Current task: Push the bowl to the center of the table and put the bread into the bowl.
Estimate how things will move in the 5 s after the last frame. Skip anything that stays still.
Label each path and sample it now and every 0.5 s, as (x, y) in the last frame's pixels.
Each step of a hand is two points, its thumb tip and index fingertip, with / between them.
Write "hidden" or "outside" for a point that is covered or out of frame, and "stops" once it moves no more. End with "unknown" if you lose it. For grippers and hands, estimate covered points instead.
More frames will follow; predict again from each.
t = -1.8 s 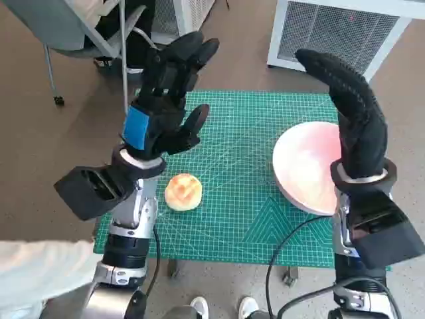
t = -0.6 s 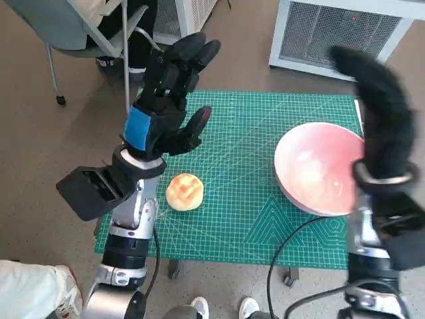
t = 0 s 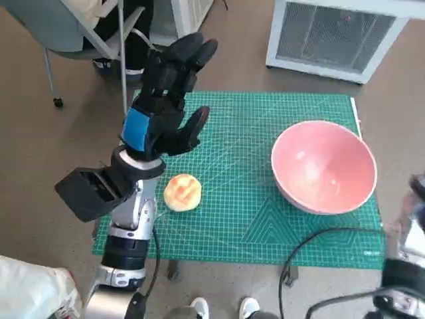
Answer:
pink bowl: (323, 167) (323, 167) (323, 167) (323, 167) (313, 164) (297, 159) (282, 154) (267, 153) (262, 154) stops
left robot hand: (206, 108)/(215, 43) (203, 106)/(211, 40) (199, 105)/(208, 40) (193, 105)/(201, 39) (185, 107)/(192, 41) (177, 110)/(182, 43) (170, 112)/(173, 46) (167, 112)/(168, 47) (165, 114)/(165, 49) (152, 114)/(152, 52) (134, 124)/(129, 64)
right robot hand: outside outside (424, 159)/(419, 154) (424, 153)/(398, 147) (407, 143)/(374, 139) (382, 133)/(351, 131) (357, 123)/(328, 122) (338, 115)/(309, 118) (336, 107)/(308, 110) (360, 70)/(320, 61) (349, 71)/(302, 38)

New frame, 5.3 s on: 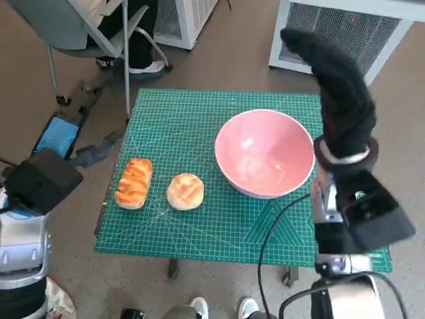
long ridged bread: (131, 184) (131, 184) (131, 184) (131, 183) (131, 180) (130, 178) (132, 178) (135, 177) (136, 123) (180, 68) (237, 75)
left robot hand: (122, 133)/(112, 74) (127, 149)/(117, 101) (136, 168)/(127, 124) (140, 180)/(132, 137) (142, 186)/(134, 146) (143, 193)/(135, 154) (145, 191)/(139, 156) (146, 189)/(143, 158) (153, 146)/(146, 106) (196, 104)/(194, 60) (243, 114)/(255, 79)
right robot hand: (331, 83)/(283, 33) (327, 92)/(279, 42) (324, 94)/(275, 44) (322, 95)/(273, 45) (322, 95)/(274, 46) (322, 95)/(275, 46) (322, 96)/(275, 47) (322, 96)/(274, 47) (322, 97)/(275, 48) (324, 97)/(278, 47) (332, 98)/(287, 49)

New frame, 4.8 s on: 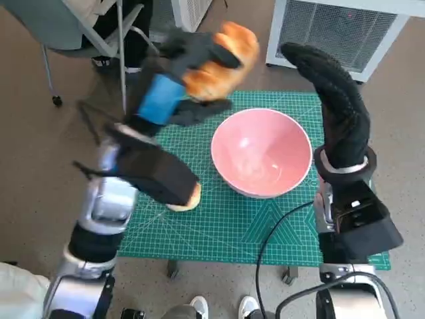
long ridged bread: (220, 63) (261, 94) (261, 120) (254, 144) (248, 167) (252, 168) stops
left robot hand: (230, 104)/(239, 64) (261, 129)/(278, 100) (260, 148)/(276, 124) (253, 154)/(278, 117) (245, 159)/(280, 110) (201, 158)/(232, 103) (171, 175)/(201, 122) (171, 189)/(202, 142) (177, 205)/(208, 162) (171, 209)/(199, 173) (175, 203)/(200, 169)
right robot hand: (328, 98)/(283, 49) (337, 99)/(294, 50) (343, 101)/(303, 50) (344, 102)/(304, 52) (345, 103)/(305, 53) (345, 103)/(306, 53) (347, 102)/(309, 53) (343, 102)/(302, 54) stops

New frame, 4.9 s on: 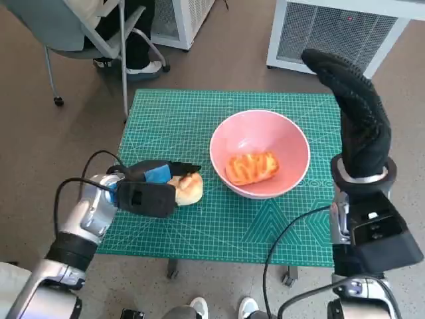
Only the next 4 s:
round bread bun: (185, 187) (184, 185) (185, 159) (213, 125) (252, 122) (266, 143) (273, 154) (278, 161) (284, 169)
left robot hand: (175, 204)/(200, 168) (175, 201)/(198, 170) (176, 177)/(199, 143) (201, 147)/(227, 105) (238, 144)/(270, 101) (250, 161)/(289, 124) (247, 145)/(277, 99) (240, 120)/(257, 61) (233, 95)/(237, 23)
right robot hand: (345, 102)/(304, 54) (344, 102)/(303, 54) (343, 102)/(302, 54) (341, 102)/(300, 54) (340, 101)/(300, 54) (343, 101)/(303, 53) (348, 98)/(308, 47) (354, 94)/(314, 40) (361, 90)/(320, 33)

